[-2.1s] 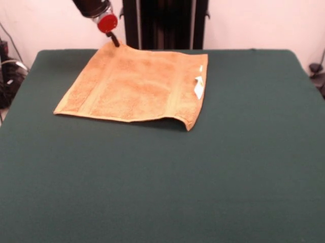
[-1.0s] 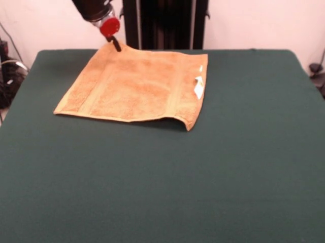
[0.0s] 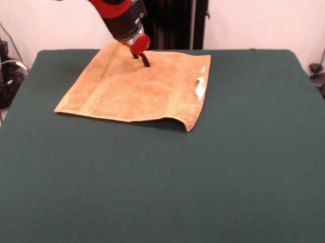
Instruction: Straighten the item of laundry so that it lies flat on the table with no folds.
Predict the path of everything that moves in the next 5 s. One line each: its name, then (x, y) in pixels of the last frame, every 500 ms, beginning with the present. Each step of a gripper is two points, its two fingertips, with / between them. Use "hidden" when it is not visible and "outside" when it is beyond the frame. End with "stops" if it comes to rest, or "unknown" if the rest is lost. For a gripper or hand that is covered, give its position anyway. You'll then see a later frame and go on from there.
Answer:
gripper: (146, 66)/(138, 60) (146, 66)/(138, 60) (146, 67)/(139, 60) (147, 67)/(139, 60) (146, 66)/(139, 60) (133, 62)/(126, 55) (112, 45)/(105, 37) (101, 27)/(94, 19) (100, 26)/(92, 18) (113, 33)/(105, 25) (141, 45)/(132, 37)

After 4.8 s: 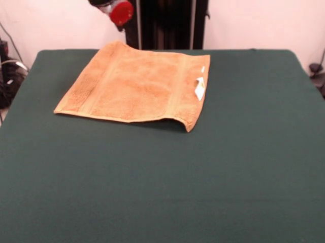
gripper: (129, 40)/(121, 32) (150, 52)/(141, 44) (164, 72)/(155, 64) (163, 89)/(154, 81) (147, 117)/(139, 107) (140, 132)/(134, 122) (140, 134)/(135, 123) (149, 142)/(145, 132) (166, 146)/(162, 136) (181, 141)/(178, 130) (190, 118)/(186, 108)

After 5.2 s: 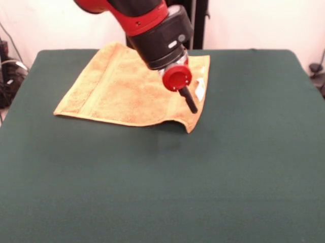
gripper: (197, 109)/(193, 100) (199, 112)/(195, 102) (183, 113)/(179, 103) (156, 109)/(152, 100) (155, 110)/(151, 101) (155, 111)/(151, 101) (156, 113)/(154, 103) (172, 118)/(170, 109) (196, 122)/(194, 114) (211, 121)/(208, 113) (183, 108)/(177, 100)

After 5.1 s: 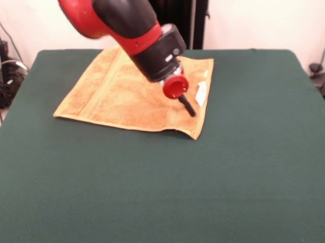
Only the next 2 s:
gripper: (192, 114)/(187, 106) (148, 72)/(139, 63) (98, 34)/(91, 23) outside outside

